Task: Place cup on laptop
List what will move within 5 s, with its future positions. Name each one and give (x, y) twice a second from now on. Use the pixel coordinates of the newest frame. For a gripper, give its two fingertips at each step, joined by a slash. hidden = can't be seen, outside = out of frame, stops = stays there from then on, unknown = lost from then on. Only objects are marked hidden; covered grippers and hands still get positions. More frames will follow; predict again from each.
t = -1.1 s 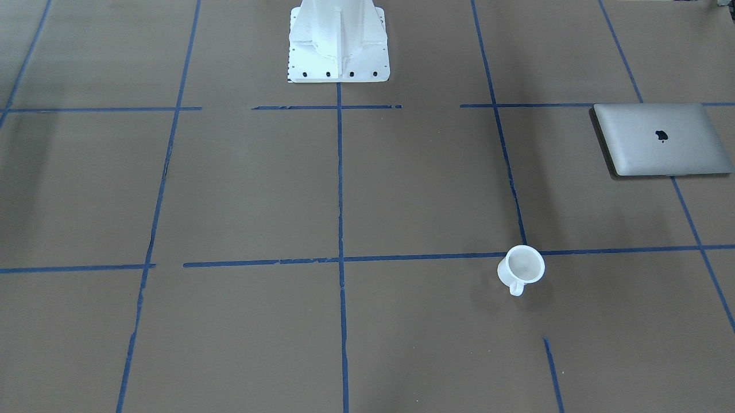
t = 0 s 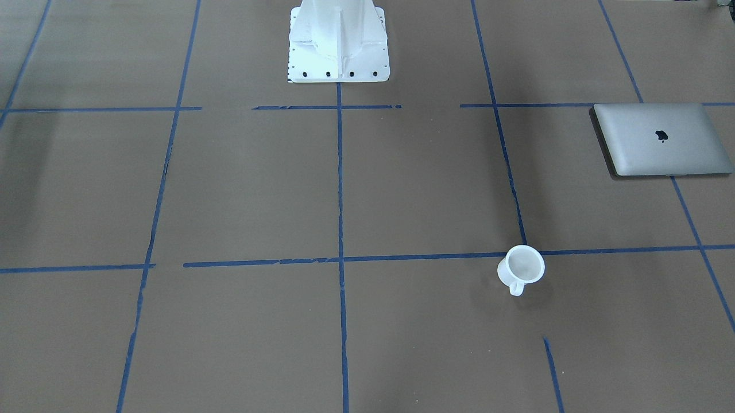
white cup with handle: (520, 268) (520, 268) (520, 268) (520, 268) (522, 268) (535, 263) (547, 258) (601, 227) (661, 163) (689, 119) (692, 117)
robot's left gripper: outside (712, 213)/(666, 204) (608, 269)/(564, 264) (554, 293)/(511, 290) (533, 288)/(494, 284) (515, 286)/(503, 284) (533, 289)/(525, 289) (618, 250)/(610, 250) (683, 178)/(675, 177) (693, 133)/(686, 132) (696, 140)/(689, 140)

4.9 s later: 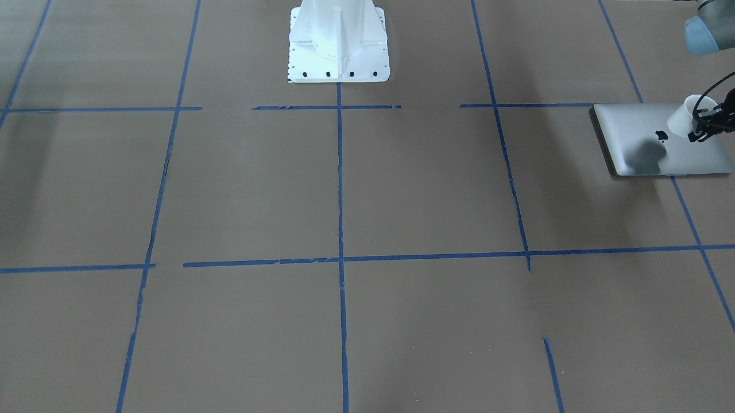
white cup with handle: (693, 117) (686, 119) (679, 121) (677, 123) stops
robot's left gripper: (696, 140)/(689, 139) (688, 142)/(682, 142) (679, 142)/(673, 142) (678, 143)/(671, 143) (691, 143)/(662, 142) outside/(705, 126) outside outside outside stops

